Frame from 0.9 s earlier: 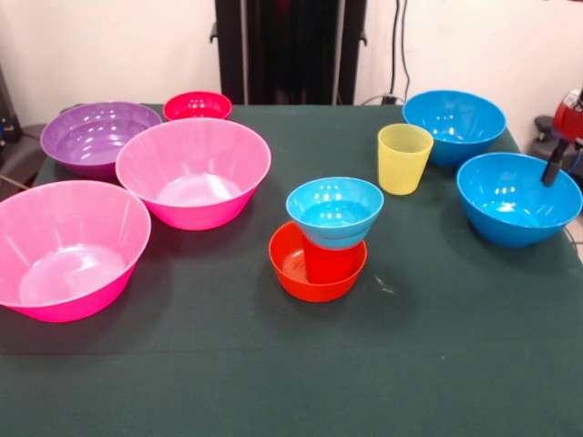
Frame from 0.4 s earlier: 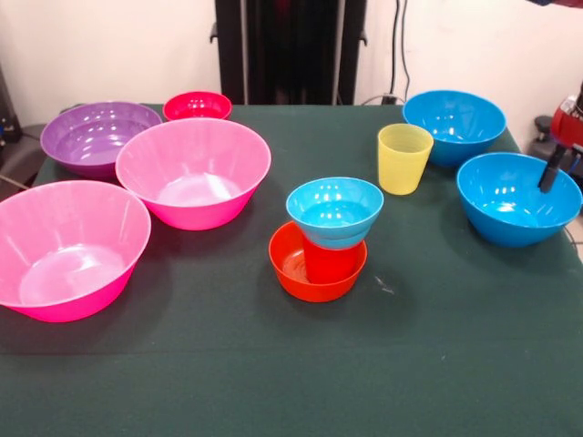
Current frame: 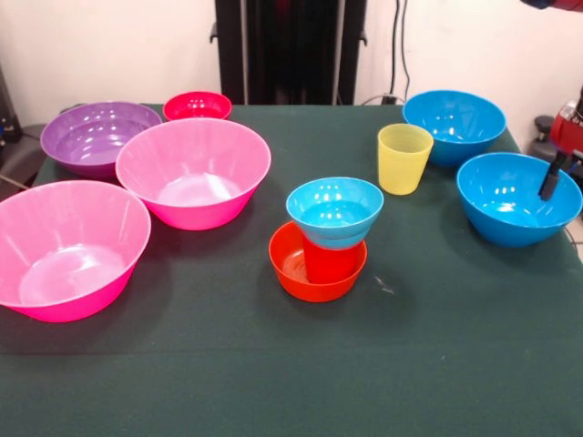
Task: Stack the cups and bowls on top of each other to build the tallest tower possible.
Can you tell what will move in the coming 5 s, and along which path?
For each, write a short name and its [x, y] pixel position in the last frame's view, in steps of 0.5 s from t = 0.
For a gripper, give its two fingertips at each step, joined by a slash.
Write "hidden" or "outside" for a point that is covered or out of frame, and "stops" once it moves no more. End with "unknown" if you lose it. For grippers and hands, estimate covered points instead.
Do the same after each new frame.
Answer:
blue bowl: [518, 198] [518, 198] [504, 190] [494, 178] [493, 178] [484, 182] [501, 189] [507, 148] [525, 132] [503, 156] [419, 184]
gripper: [581, 219]/[548, 202] [565, 230]/[534, 213] [534, 237]/[507, 219] [515, 240]/[490, 222] [515, 241]/[490, 222] [511, 239]/[495, 228] [510, 239]/[498, 230] [515, 210]/[503, 200] [540, 202]/[525, 191] [545, 236]/[524, 225] [491, 262]/[465, 257]

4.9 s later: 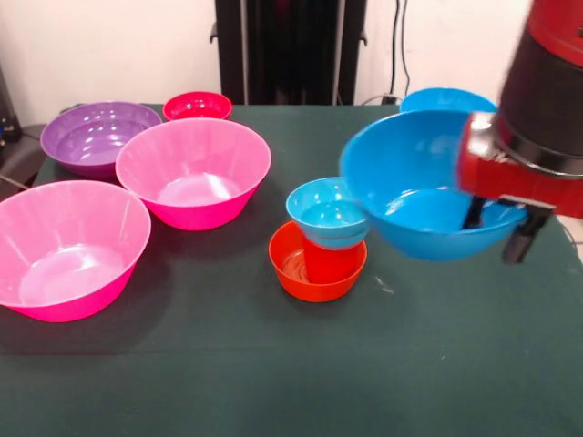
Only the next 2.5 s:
blue bowl: [435, 185] [275, 178] [135, 167] hidden hidden hidden
gripper: [505, 259]/[480, 252] [399, 259]/[373, 258] [247, 208]/[220, 213] [59, 153]/[29, 159] outside outside

